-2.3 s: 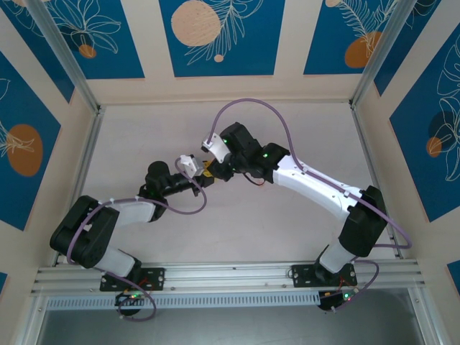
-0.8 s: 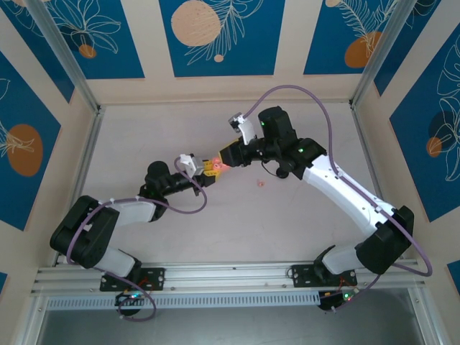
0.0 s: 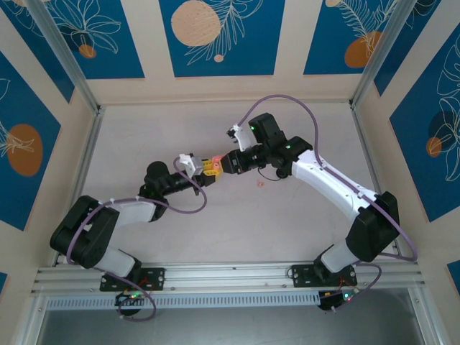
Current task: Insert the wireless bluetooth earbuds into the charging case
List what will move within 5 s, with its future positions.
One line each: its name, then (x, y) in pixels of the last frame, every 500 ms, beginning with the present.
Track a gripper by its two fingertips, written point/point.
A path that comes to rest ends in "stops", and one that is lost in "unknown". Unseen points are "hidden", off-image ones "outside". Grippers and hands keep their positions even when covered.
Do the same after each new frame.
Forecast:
robot's right gripper: (220, 167)/(224, 165) (220, 168)/(223, 167) (222, 165)/(225, 164) (235, 157)/(240, 156) (253, 174)/(260, 175) (253, 174)/(260, 175) (250, 180)/(257, 180) (250, 187)/(255, 187) (257, 180)/(266, 182) (262, 186)/(269, 188) (261, 184)/(266, 186)

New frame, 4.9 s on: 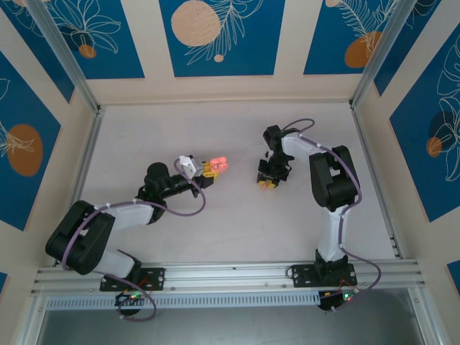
pink charging case: (218, 165) (220, 166) (221, 167) (222, 169) (225, 171) stops
pink earbud: (215, 166) (216, 167) (217, 168) (219, 170) (221, 172) stops
pink earbud: (264, 186) hidden hidden hidden hidden hidden (231, 171) hidden hidden hidden (231, 172)
robot's left gripper: (217, 168)/(218, 172) (217, 168)/(218, 172) (217, 170)/(219, 173) (221, 173)/(222, 176) (223, 174)/(225, 177) (226, 174)/(227, 178) stops
robot's right gripper: (261, 185)/(267, 186) (261, 185)/(265, 186) (259, 179)/(263, 180) (249, 172)/(253, 172) (241, 166)/(244, 164) (233, 170)/(236, 167) (235, 167)/(237, 164) (234, 170)/(236, 167) (232, 175)/(234, 170) (229, 176)/(234, 167) (232, 166)/(238, 158)

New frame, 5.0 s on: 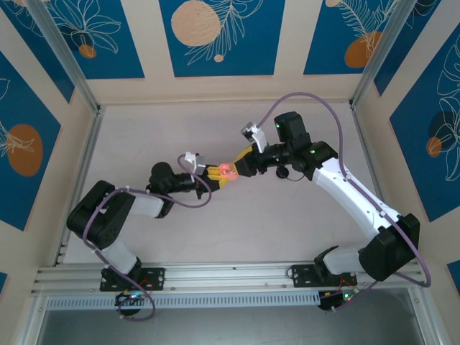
robot's right gripper: (232, 166)/(238, 159) (239, 166)/(244, 165) (236, 174)/(240, 175) (231, 174)/(235, 176) (230, 175)/(234, 177) (229, 175)/(233, 176) (226, 172)/(230, 173) (222, 177)/(226, 177) (222, 178)/(224, 179) (225, 176)/(231, 176) (246, 169)/(253, 157)

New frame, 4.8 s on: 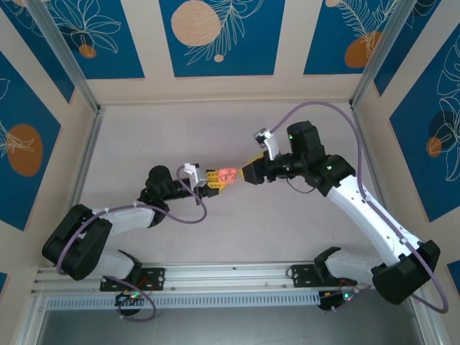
pink charging case: (228, 175) (229, 175) (229, 175) (229, 176) (229, 177) (229, 178) (232, 180) (237, 182) (241, 184) (242, 185) (244, 187)
robot's left gripper: (225, 178)/(226, 183) (227, 179)/(227, 183) (227, 179)/(227, 183) (227, 179)/(228, 183) (227, 178)/(228, 183) (227, 178)/(228, 183) (222, 164)/(229, 186) (201, 158)/(219, 177) (188, 164)/(209, 180) (187, 165)/(208, 180) (183, 158)/(205, 172)
robot's right gripper: (239, 171)/(247, 165) (246, 174)/(249, 156) (234, 184)/(232, 167) (236, 186)/(233, 174) (238, 186)/(237, 171) (232, 183)/(231, 177) (246, 176)/(246, 172) (244, 180)/(246, 179) (243, 185)/(245, 184) (244, 189)/(247, 188) (247, 180)/(254, 178)

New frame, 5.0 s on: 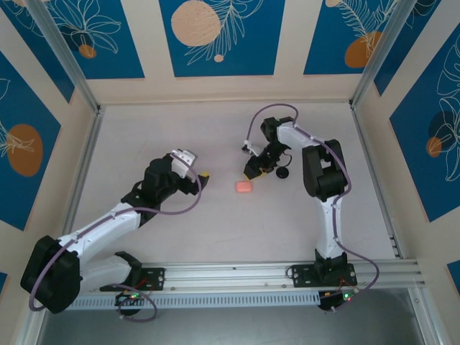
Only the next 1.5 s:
robot's left gripper: (183, 158)/(206, 172) (145, 141)/(174, 146) (126, 163)/(153, 163) (132, 164)/(157, 164)
robot's right gripper: (247, 180)/(253, 178) (276, 148)/(295, 141) (288, 164)/(311, 161) (282, 170)/(304, 165)

